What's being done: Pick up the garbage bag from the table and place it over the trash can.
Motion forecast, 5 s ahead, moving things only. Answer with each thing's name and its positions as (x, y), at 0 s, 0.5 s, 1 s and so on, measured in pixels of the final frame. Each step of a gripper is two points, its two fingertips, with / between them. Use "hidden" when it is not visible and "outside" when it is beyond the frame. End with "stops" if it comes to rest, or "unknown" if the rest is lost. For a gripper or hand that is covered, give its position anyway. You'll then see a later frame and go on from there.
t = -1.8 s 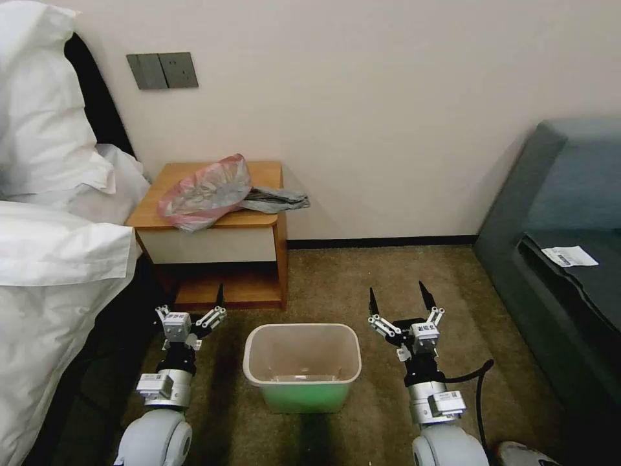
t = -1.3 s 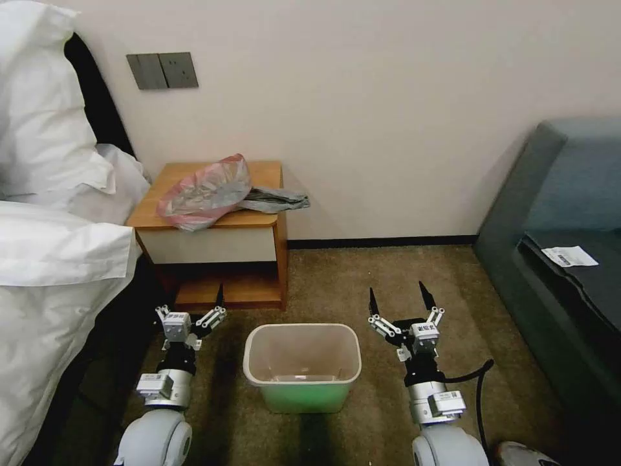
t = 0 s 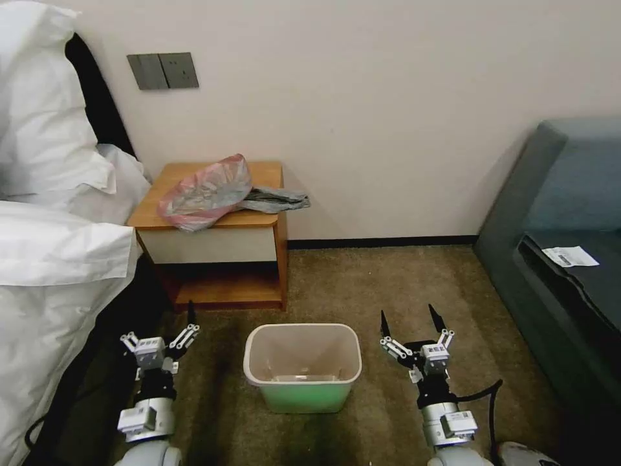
gray garbage bag with red rim: (221, 194) (221, 194) (221, 194) (221, 194) (221, 194) (222, 195) (221, 198) (221, 221) (224, 270) (227, 348) (230, 352)
robot's left gripper: (140, 308)/(190, 301) (149, 308)/(198, 304) (146, 310)/(197, 306) (149, 324)/(199, 318) (154, 327)/(204, 321) (152, 326)/(201, 319) (146, 328)/(196, 321) (110, 345)/(163, 331) (75, 361)/(129, 342) (73, 348)/(128, 329) (87, 343)/(140, 326)
robot's right gripper: (431, 307)/(384, 313) (431, 271)/(383, 282) (367, 206)/(340, 236) (303, 189)/(294, 220) (292, 175)/(286, 207) (288, 184)/(285, 200) (286, 197)/(286, 198) (290, 211)/(290, 211) (301, 261)/(301, 261) (300, 322)/(300, 322) (302, 335)/(302, 335)

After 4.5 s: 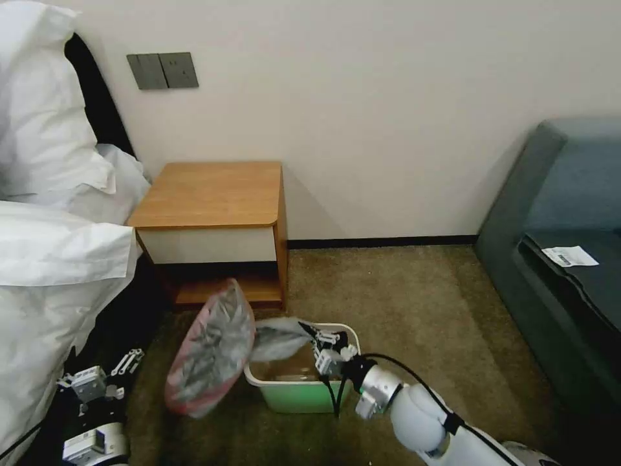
gray garbage bag with red rim: (227, 348) (230, 352) (233, 356) (235, 357) (230, 348) (252, 344) (257, 344) (257, 344) (253, 344) (249, 346) (248, 347)
robot's left gripper: (73, 348)/(128, 329) (87, 343)/(140, 326) (93, 342)/(146, 326) (101, 335)/(154, 321) (100, 317)/(156, 305) (103, 293)/(163, 285) (184, 284)/(232, 282) (246, 338)/(283, 339) (230, 331)/(265, 326) (225, 341)/(258, 331) (228, 346)/(260, 336)
robot's right gripper: (300, 322)/(300, 322) (302, 335)/(302, 335) (308, 331)/(303, 342) (331, 320)/(318, 354) (362, 296)/(342, 337) (367, 276)/(331, 310) (366, 283)/(329, 314) (362, 290)/(324, 321) (361, 295)/(325, 326) (361, 300)/(325, 332) (361, 303)/(324, 335)

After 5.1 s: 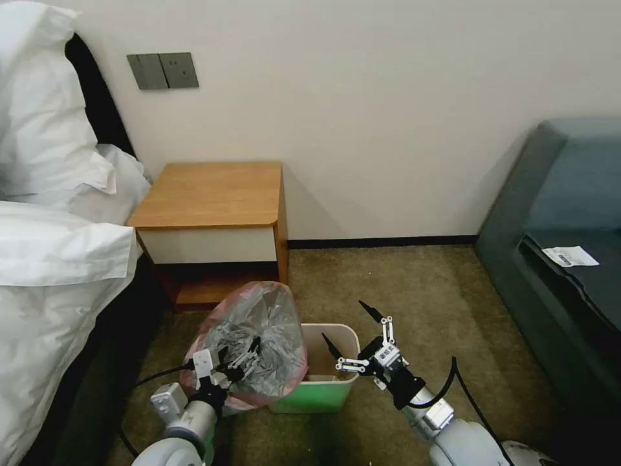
gray garbage bag with red rim: (248, 348) (248, 349) (255, 349) (257, 351) (248, 343) (236, 333) (220, 319) (216, 313) stops
green trash can with white rim: (302, 367) (302, 367) (300, 368) (297, 369) (288, 356) (277, 338) (265, 320) (263, 313) (264, 314) (263, 316) (258, 319)
robot's left gripper: (227, 348)/(259, 337) (221, 351)/(254, 341) (229, 354)/(261, 346) (237, 354)/(259, 348) (242, 354)/(246, 353) (225, 338)/(228, 337) (196, 300)/(200, 299) (200, 300)/(204, 300) (204, 300)/(208, 299) (203, 304)/(207, 303) (197, 306)/(202, 305)
robot's right gripper: (361, 303)/(325, 335) (361, 304)/(325, 336) (361, 306)/(324, 338) (361, 306)/(325, 338) (360, 302)/(324, 334) (369, 281)/(325, 307) (309, 268)/(263, 298) (272, 277)/(230, 304) (260, 278)/(238, 292) (251, 284)/(251, 284) (267, 273)/(267, 273)

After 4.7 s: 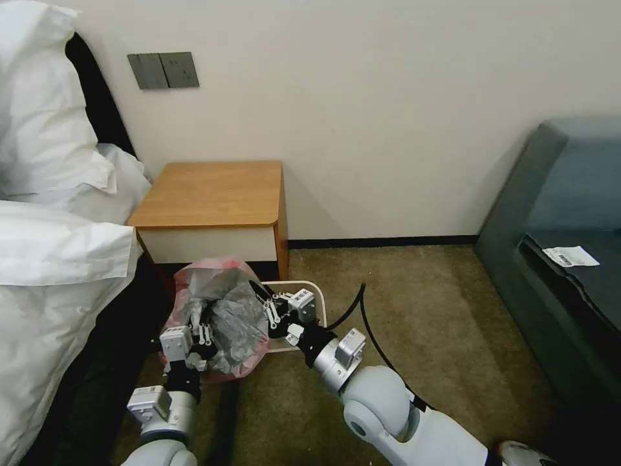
gray garbage bag with red rim: (217, 317) (220, 310) (233, 308) (231, 312) (224, 314) (225, 317) (230, 322) (234, 326) (238, 327) (250, 319) (259, 310)
green trash can with white rim: (263, 317) (254, 319) (248, 313) (244, 309) (235, 308) (236, 311) (245, 317) (250, 320) (255, 324) (262, 323) (262, 307)
robot's left gripper: (202, 304)/(206, 303) (193, 305)/(197, 305) (185, 302)/(190, 301) (182, 300)/(186, 299) (171, 299)/(176, 298) (173, 301)/(178, 301) (183, 306)/(187, 305) (191, 307)/(195, 306) (193, 310)/(197, 309) (200, 307)/(205, 307) (195, 287)/(199, 287)
robot's right gripper: (253, 282)/(252, 282) (276, 269)/(276, 269) (303, 262)/(303, 262) (303, 278)/(303, 278) (305, 291)/(286, 306) (315, 271)/(273, 312) (296, 264)/(265, 303) (282, 280)/(269, 298) (280, 285)/(280, 286) (302, 258)/(302, 258) (324, 253)/(324, 253)

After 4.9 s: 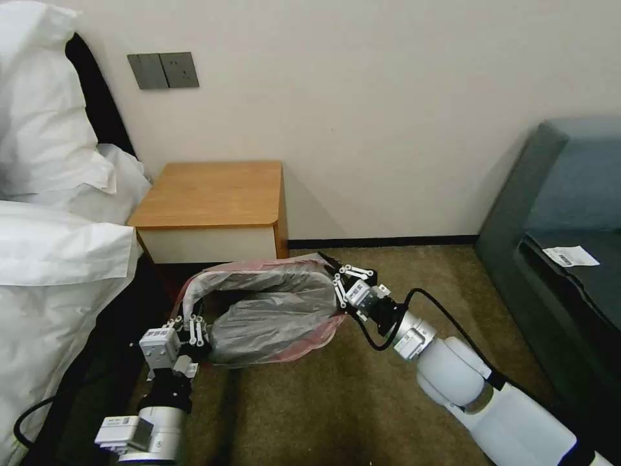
gray garbage bag with red rim: (258, 310) (261, 309) (256, 305) (252, 303) (249, 304) (248, 305) (249, 306) (249, 300) (249, 295) stops
green trash can with white rim: (261, 308) (265, 306) (258, 302) (253, 302) (248, 303) (247, 303) (248, 304) (247, 299) (246, 293) stops
robot's right gripper: (321, 254)/(321, 254) (328, 255)/(328, 255) (324, 257)/(320, 262) (341, 238)/(313, 265) (350, 236)/(309, 272) (356, 234)/(320, 268) (360, 239)/(322, 272) (363, 264)/(319, 280) (345, 261)/(317, 251) (335, 263)/(314, 255) (328, 253)/(322, 250)

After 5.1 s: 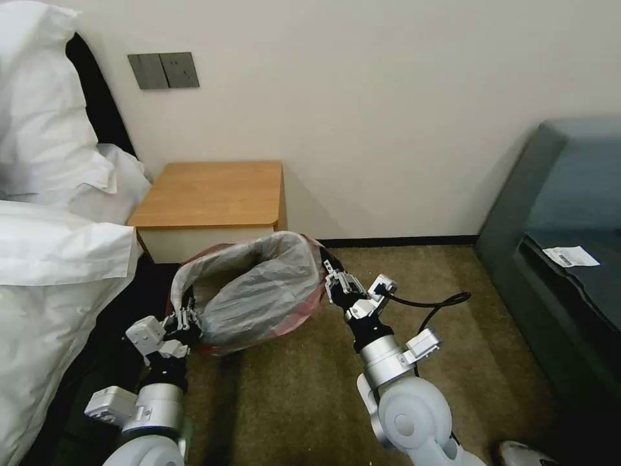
gray garbage bag with red rim: (247, 292) (247, 288) (254, 288) (260, 288) (264, 289) (254, 291) (245, 296) (243, 307) (251, 321) (254, 325) (258, 327)
green trash can with white rim: (246, 291) (247, 286) (254, 285) (260, 285) (265, 289) (254, 291) (245, 296) (244, 307) (253, 323) (256, 327) (261, 329)
robot's left gripper: (187, 287)/(189, 286) (187, 283)/(190, 282) (193, 284)/(196, 283) (198, 285)/(201, 283) (201, 284)/(203, 283) (193, 288)/(195, 286) (186, 298)/(189, 297) (187, 292)/(190, 292) (202, 302)/(205, 302) (206, 305)/(210, 305) (211, 305)/(215, 305)
robot's right gripper: (327, 252)/(324, 251) (324, 253)/(324, 253) (328, 261)/(327, 261) (333, 263)/(333, 263) (337, 265)/(337, 265) (343, 269)/(336, 269) (384, 244)/(348, 250) (331, 241)/(298, 273) (285, 292)/(281, 302) (264, 315)/(264, 316) (250, 325)/(250, 326)

